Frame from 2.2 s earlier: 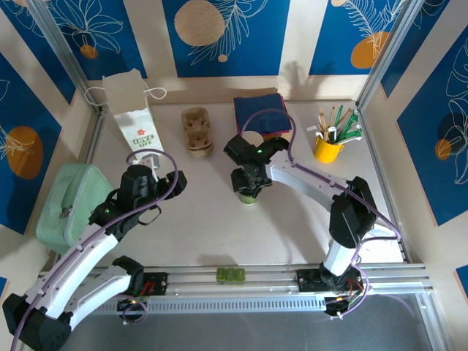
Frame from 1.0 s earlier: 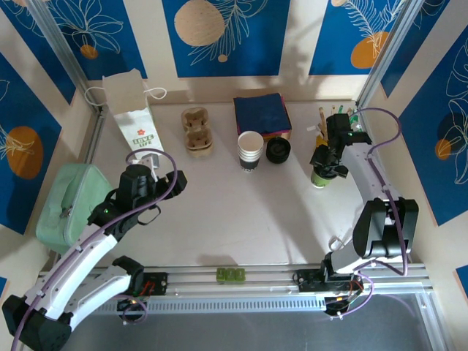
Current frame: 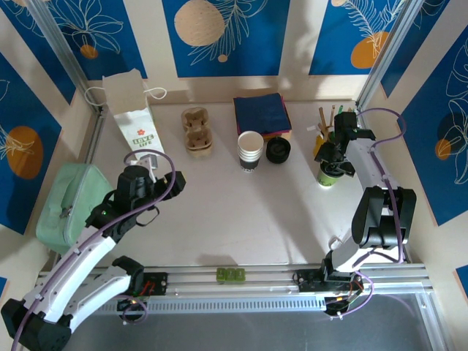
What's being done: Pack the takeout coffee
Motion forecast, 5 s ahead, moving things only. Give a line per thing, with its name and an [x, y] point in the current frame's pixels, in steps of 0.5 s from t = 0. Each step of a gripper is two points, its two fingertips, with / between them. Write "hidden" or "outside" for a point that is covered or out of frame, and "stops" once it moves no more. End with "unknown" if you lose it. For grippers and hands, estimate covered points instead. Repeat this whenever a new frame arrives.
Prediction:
brown pulp cup carrier: [197, 129] [197, 129] [197, 129] [197, 129] [197, 129] [197, 129] [198, 128] [199, 128] [199, 122] [197, 112] [194, 113]
robot's left gripper: [165, 181]/[181, 176] [165, 182]/[181, 176] [166, 177]/[183, 171] [173, 167]/[190, 162] [178, 152]/[192, 146] [181, 146]/[191, 140] [185, 146]/[192, 141] [188, 141]/[191, 139] [190, 135]/[190, 135] [187, 122]/[187, 122] [176, 125]/[176, 125]
robot's right gripper: [324, 162]/[346, 171] [326, 158]/[350, 167] [305, 144]/[326, 153] [276, 164]/[295, 167] [262, 174]/[282, 172] [260, 177]/[279, 175] [258, 176]/[278, 174] stops

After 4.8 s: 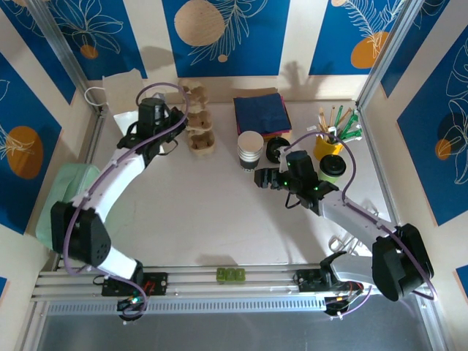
brown pulp cup carrier: [196, 107] [198, 130] [210, 170] [210, 181] [211, 183] [211, 183] [211, 182] [213, 184] [218, 188] [227, 189] [235, 188]
robot's left gripper: [183, 118]/[183, 118] [178, 145]/[178, 145] [186, 176]/[186, 176] [187, 184]/[187, 184] [188, 186]/[188, 186] [188, 185]/[188, 185] [188, 184]/[189, 184] [172, 176]/[186, 175] [117, 130]/[144, 124] [101, 119]/[119, 112] [103, 108]/[116, 103]
robot's right gripper: [259, 174]/[279, 171] [247, 164]/[266, 157] [215, 176]/[233, 161] [211, 187]/[227, 172] [210, 187]/[223, 175] [210, 188]/[221, 177] [211, 186]/[220, 178] [214, 186]/[222, 178] [220, 192]/[228, 185] [230, 191]/[237, 184] [236, 192]/[244, 185]

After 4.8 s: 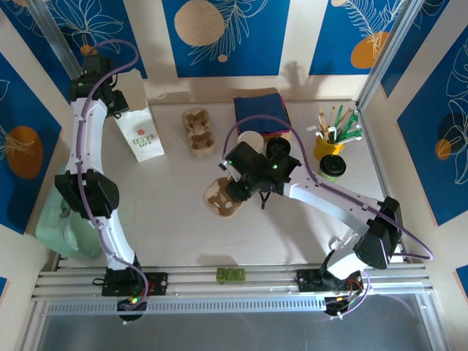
brown pulp cup carrier: [233, 188] [238, 188] [241, 187] [243, 186] [245, 186] [248, 185] [253, 183] [259, 178] [257, 169] [237, 162] [225, 161]
white paper takeout bag: [133, 116] [133, 116] [135, 118] [142, 130] [152, 153] [168, 173] [185, 181] [203, 185] [215, 184] stops
robot's left gripper: [103, 113]/[118, 108] [105, 110]/[112, 107] [113, 110]/[113, 110] [122, 123]/[122, 123] [127, 151]/[127, 151] [143, 171]/[143, 171] [163, 181]/[163, 181] [185, 181]/[185, 181] [193, 182]/[199, 182] [174, 180]/[186, 178] [157, 186]/[168, 184]
robot's right gripper: [234, 191]/[242, 184] [237, 191]/[245, 184] [241, 190]/[249, 184] [243, 190]/[252, 183] [246, 190]/[254, 183] [248, 190]/[257, 183] [251, 185]/[260, 178] [261, 182]/[270, 174] [256, 171]/[265, 161] [236, 160]/[244, 149] [227, 158]/[231, 145]

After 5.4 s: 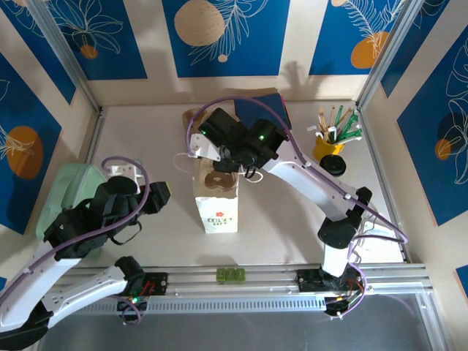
brown pulp cup carrier: [222, 165] [220, 175] [221, 186] [222, 193] [220, 197] [220, 197] [220, 198] [220, 198] [221, 201] stops
white paper takeout bag: [216, 185] [217, 189] [218, 196] [219, 200] stops
robot's left gripper: [155, 188]/[167, 185] [153, 188]/[165, 186] [155, 189]/[167, 187] [161, 189]/[174, 187] [172, 188]/[186, 188] [191, 190]/[202, 192] [194, 189]/[198, 189] [195, 188]/[196, 188] [194, 186]/[194, 186] stops
robot's right gripper: [223, 159]/[225, 146] [219, 171]/[220, 158] [222, 184]/[224, 171] [224, 192]/[226, 180] [224, 198]/[226, 187] [223, 198]/[226, 187] [223, 199]/[226, 188] [224, 199]/[227, 189] [227, 206]/[230, 196] [226, 208]/[229, 198] [225, 210]/[228, 200]

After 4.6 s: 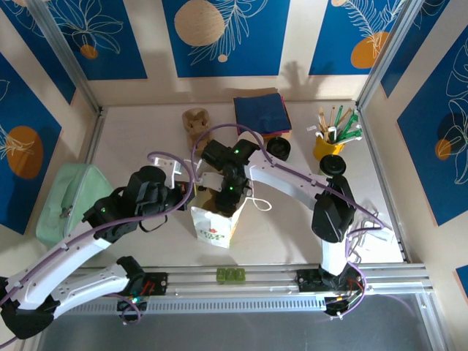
robot's left gripper: [194, 185]/[194, 185] [193, 184]/[193, 185] [193, 185]/[193, 185] [193, 184]/[193, 184] [194, 183]/[194, 183] [193, 182]/[193, 182] [191, 177]/[191, 177] [186, 182]/[186, 182] [186, 183]/[186, 183] [176, 181]/[192, 179] [161, 177]/[179, 176]
robot's right gripper: [225, 209]/[228, 199] [225, 211]/[228, 201] [225, 215]/[228, 205] [224, 218]/[228, 207] [223, 219]/[228, 203] [221, 215]/[227, 199] [217, 209]/[224, 192] [215, 202]/[221, 186] [204, 175]/[218, 159] [228, 162]/[252, 158] [231, 174]/[246, 174]

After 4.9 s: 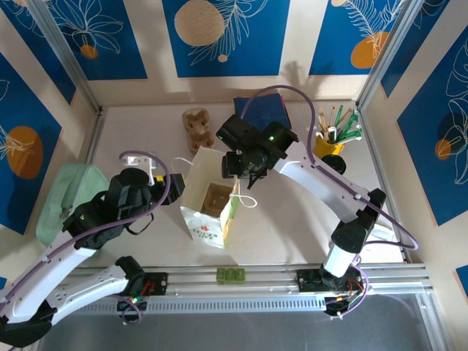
brown pulp cup carrier: [216, 205] [214, 204] [214, 203] [210, 205] [202, 205] [207, 200] [214, 197] [221, 197] stops
white paper takeout bag: [211, 198] [208, 198] [208, 197] [207, 210] [203, 215] [204, 199] [210, 189] [216, 188] [226, 190] stops
robot's left gripper: [162, 177]/[180, 176] [155, 178]/[174, 176] [138, 176]/[158, 173] [127, 176]/[148, 171] [126, 177]/[146, 172] [125, 177]/[146, 172] [125, 177]/[146, 172] [125, 177]/[146, 172] stops
robot's right gripper: [231, 172]/[249, 171] [231, 176]/[235, 176] [227, 172]/[227, 172] [218, 179]/[219, 179] [210, 184]/[211, 183] [216, 169]/[216, 169] [225, 160]/[225, 160] [233, 158]/[233, 158] [242, 161]/[243, 161] [243, 160]/[247, 162] [248, 153]/[257, 155]

